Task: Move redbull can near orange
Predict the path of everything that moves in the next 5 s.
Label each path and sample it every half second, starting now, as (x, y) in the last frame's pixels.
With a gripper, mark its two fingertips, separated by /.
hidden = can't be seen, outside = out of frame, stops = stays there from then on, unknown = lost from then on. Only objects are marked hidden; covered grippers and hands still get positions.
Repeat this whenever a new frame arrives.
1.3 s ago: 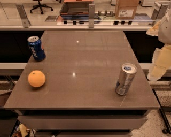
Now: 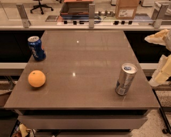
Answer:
silver redbull can: (126, 79) (126, 79) (126, 79) (126, 79) (126, 79) (126, 79) (126, 79) (125, 79) (125, 80) (122, 80) (114, 78)
robot gripper: (145, 39)/(151, 84) (141, 43)/(147, 87) (138, 46)/(144, 90) (135, 49)/(141, 93) (132, 52)/(139, 97) (130, 55)/(138, 100) (128, 61)/(132, 94) (127, 66)/(126, 86) (126, 68)/(124, 85) (123, 68)/(121, 84) (115, 65)/(113, 83)

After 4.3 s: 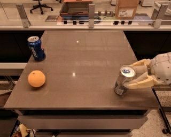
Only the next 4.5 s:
silver redbull can: (124, 80) (117, 78) (109, 77) (96, 74) (83, 71) (72, 70) (64, 72) (60, 73) (57, 74) (55, 74)
robot gripper: (125, 68)/(124, 85) (118, 66)/(116, 83) (110, 64)/(108, 82) (97, 61)/(94, 79) (84, 59)/(81, 75) (72, 58)/(69, 74) (64, 59)/(61, 75) (61, 60)/(58, 76) (58, 61)/(54, 77) (55, 62)/(52, 78)

